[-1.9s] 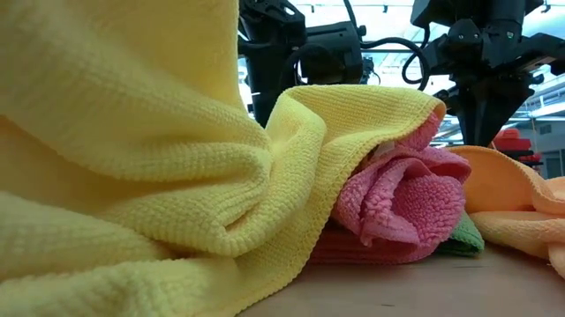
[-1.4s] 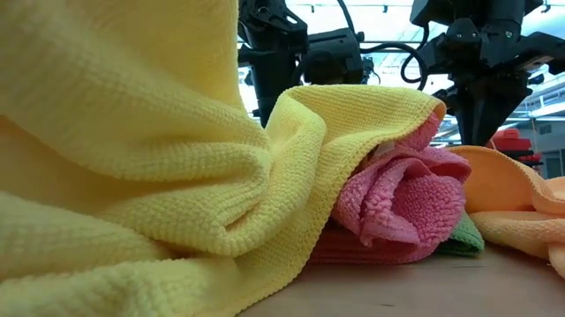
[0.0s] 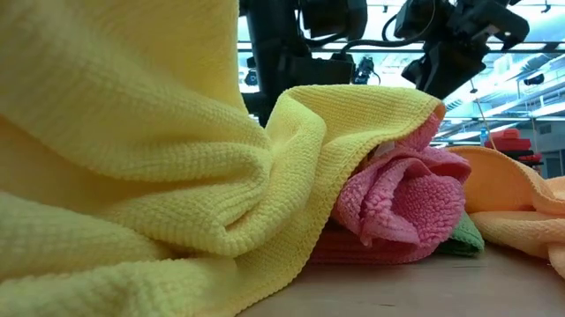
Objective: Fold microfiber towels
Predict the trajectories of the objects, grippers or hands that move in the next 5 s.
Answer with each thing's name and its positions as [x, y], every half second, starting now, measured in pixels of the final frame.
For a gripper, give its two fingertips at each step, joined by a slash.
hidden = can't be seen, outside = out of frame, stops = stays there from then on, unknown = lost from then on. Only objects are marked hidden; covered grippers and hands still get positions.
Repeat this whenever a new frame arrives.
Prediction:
robot's left gripper: [301, 174]/[299, 174] [313, 148]/[312, 148] [314, 143]/[312, 143] [330, 136]/[329, 136] [342, 129]/[340, 129] [328, 132]/[312, 131] [310, 135]/[296, 134] [273, 138]/[267, 138] [273, 171]/[259, 181] stops
robot's right gripper: [421, 109]/[414, 113] [422, 88]/[414, 93] [418, 116]/[411, 120] [426, 124]/[413, 127] [413, 135]/[400, 135] [412, 129]/[398, 129] [374, 139]/[362, 132] [402, 123]/[387, 119] [366, 119]/[354, 114] [354, 147]/[338, 133] [341, 149]/[329, 141]

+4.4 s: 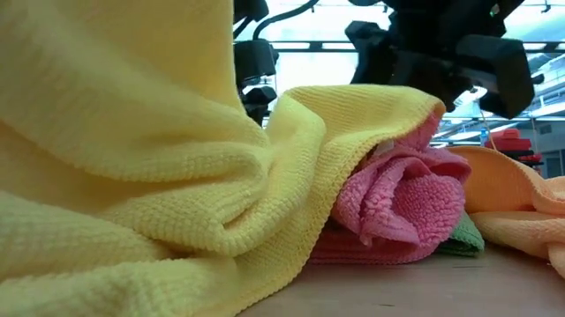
orange microfiber towel: hidden hidden hidden hidden hidden hidden [359, 143] [386, 114] [385, 115] [365, 129] [362, 143]
robot's left gripper: [270, 174]/[254, 185] [271, 173]/[256, 184] [274, 172]/[258, 183] [280, 207]/[262, 223] [279, 210]/[268, 220] [269, 213]/[268, 214] [258, 149]/[257, 149] [290, 78]/[290, 78] [316, 52]/[316, 52] [313, 65]/[313, 65] [306, 81]/[306, 81]
robot's right gripper: [352, 137]/[336, 124] [342, 151]/[329, 141] [336, 132]/[335, 132] [347, 135]/[346, 135] [353, 134]/[352, 134] [348, 132]/[347, 131] [343, 80]/[343, 80] [387, 5]/[386, 6] [391, 27]/[390, 27] [364, 64]/[364, 64] [368, 92]/[368, 91]

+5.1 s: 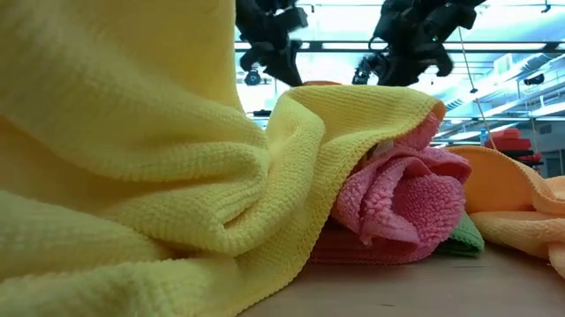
orange microfiber towel: [362, 145] hidden [393, 163] [406, 123] [384, 123] [362, 123] hidden hidden hidden hidden hidden
robot's left gripper: [304, 93]/[304, 93] [314, 138]/[314, 138] [345, 118]/[345, 118] [343, 68]/[343, 68] [327, 29]/[327, 29] [314, 56]/[314, 56] [312, 98]/[312, 98] [306, 136]/[305, 135] [301, 148]/[301, 148] [294, 164]/[294, 164] [293, 174]/[293, 174]
robot's right gripper: [375, 100]/[374, 100] [409, 128]/[408, 128] [446, 125]/[445, 125] [433, 60]/[432, 60] [403, 34]/[402, 34] [361, 66]/[361, 66] [369, 129]/[368, 129] [376, 143]/[375, 143] [363, 150]/[363, 150] [355, 159]/[354, 160] [353, 158]/[352, 159]

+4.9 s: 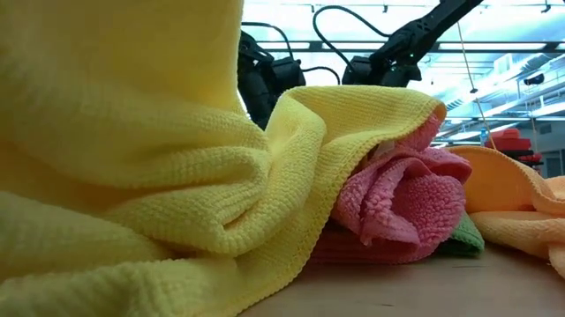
robot's left gripper: [294, 174]/[294, 174] [295, 167]/[296, 168] [309, 158]/[309, 159] [311, 158]/[311, 159] [298, 158]/[297, 158] [294, 138]/[294, 138] [294, 127]/[294, 127] [292, 126]/[292, 125] [278, 131]/[277, 130] [282, 130]/[281, 129] [306, 127]/[306, 126]
robot's right gripper: [354, 159]/[353, 159] [350, 158]/[350, 158] [352, 159]/[350, 159] [355, 150]/[352, 152] [338, 168]/[336, 167] [351, 191]/[359, 190] [368, 210]/[368, 209] [373, 176]/[368, 175] [375, 200]/[379, 200] [389, 206]/[378, 201] [380, 175]/[374, 171]

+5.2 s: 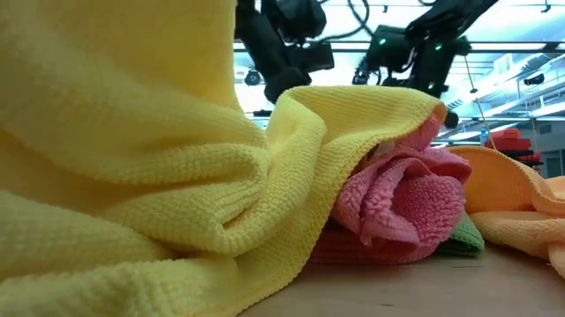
robot's left gripper: [324, 138]/[323, 139] [362, 161]/[362, 169] [376, 177]/[376, 188] [378, 190]/[377, 200] [379, 193]/[379, 194] [369, 135]/[369, 136] [366, 140]/[367, 141] [368, 138]/[368, 139] [358, 146]/[358, 147] [357, 148]/[358, 149] [353, 154]/[354, 155]
robot's right gripper: [400, 165]/[396, 163] [397, 157]/[397, 156] [400, 139]/[401, 138] [404, 150]/[405, 149] [403, 148]/[403, 147] [395, 156]/[396, 155] [383, 190]/[381, 183] [374, 199]/[372, 191] [399, 199]/[396, 191] [396, 196]/[396, 189] [392, 202]/[395, 196]

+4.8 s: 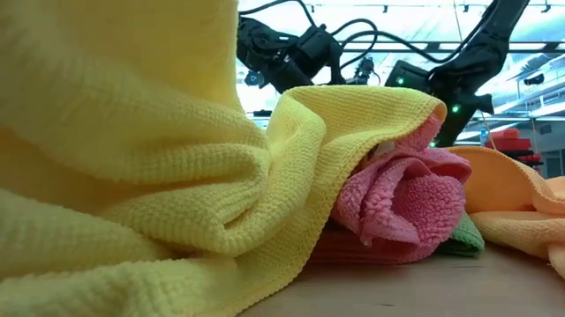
robot's left gripper: [354, 153]/[354, 154] [354, 154]/[354, 155] [356, 153]/[356, 154] [353, 156]/[353, 157] [351, 157]/[351, 158] [364, 178]/[367, 182] [377, 165]/[385, 170] [380, 167]/[381, 167] [375, 167]/[375, 167] [361, 163]/[361, 163] [357, 168]/[357, 168]
robot's right gripper: [392, 205]/[393, 198] [377, 191]/[381, 186] [374, 182]/[379, 178] [379, 175]/[379, 175] [407, 164]/[407, 164] [407, 172]/[407, 172] [404, 170]/[405, 170] [404, 170]/[405, 170] [403, 171]/[403, 170] [401, 181]/[404, 179] [393, 200]/[399, 195]

